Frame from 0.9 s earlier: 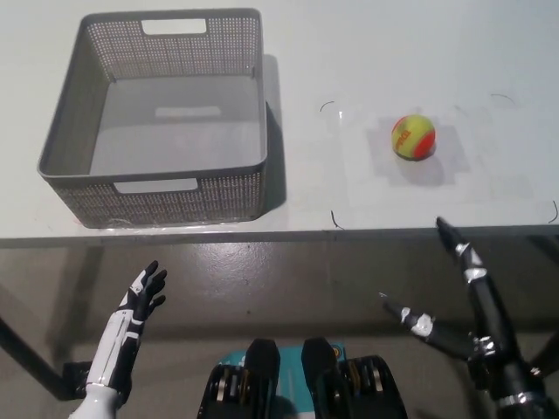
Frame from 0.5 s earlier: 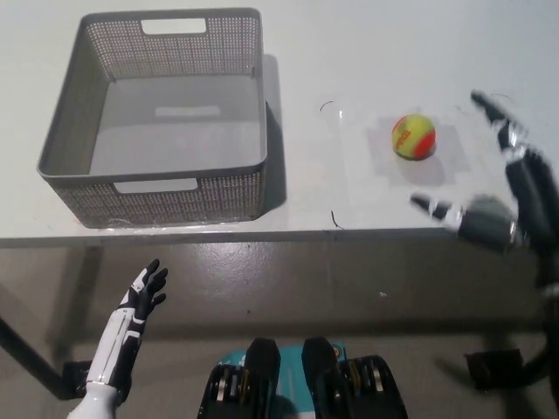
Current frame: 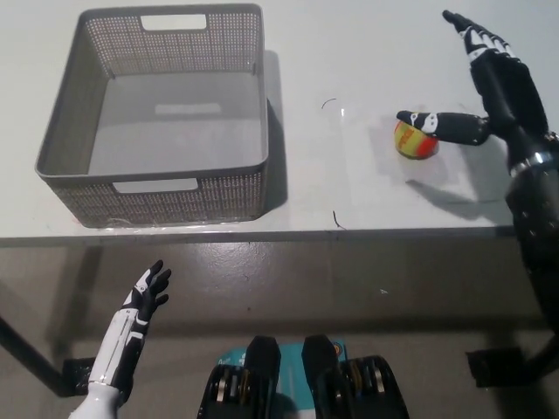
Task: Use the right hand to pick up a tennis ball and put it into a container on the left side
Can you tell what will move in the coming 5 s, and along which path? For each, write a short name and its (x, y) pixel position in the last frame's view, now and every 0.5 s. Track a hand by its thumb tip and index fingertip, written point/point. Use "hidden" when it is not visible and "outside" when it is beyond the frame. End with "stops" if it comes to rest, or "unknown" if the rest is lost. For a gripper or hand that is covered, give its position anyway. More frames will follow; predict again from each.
yellow and orange tennis ball: (415, 136) (415, 136) (415, 136) (415, 136) (415, 136) (414, 113) (409, 78) (300, 14) (175, 46) (154, 123) (165, 161)
left robot hand: (149, 291)/(161, 261) (151, 292)/(162, 261) (152, 292)/(164, 262) (153, 292)/(166, 262) (153, 291)/(166, 260) (154, 288)/(167, 258) (154, 283)/(168, 253) (156, 285)/(169, 255) (161, 288)/(174, 259) (166, 290)/(179, 260) (168, 291)/(182, 260)
right robot hand: (398, 115)/(444, 13) (394, 107)/(431, 21) (397, 127)/(432, 56) (392, 155)/(427, 96) (393, 156)/(428, 99) (397, 125)/(418, 87) (393, 89)/(413, 53) (289, 33)/(308, 9) (162, 69)/(175, 16) (142, 143)/(142, 98) (135, 132)/(144, 54)

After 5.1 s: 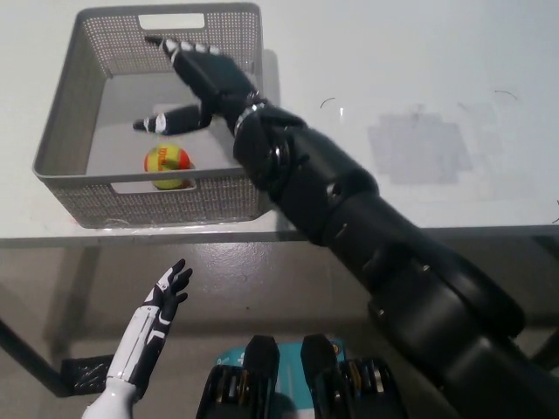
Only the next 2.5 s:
yellow and orange tennis ball: (169, 167) (155, 165) (148, 163) stops
right robot hand: (134, 126)/(146, 38) (138, 17)/(197, 0) (259, 104)/(322, 47) (383, 260)/(440, 163) (389, 347)/(434, 260) (380, 352)/(421, 271)

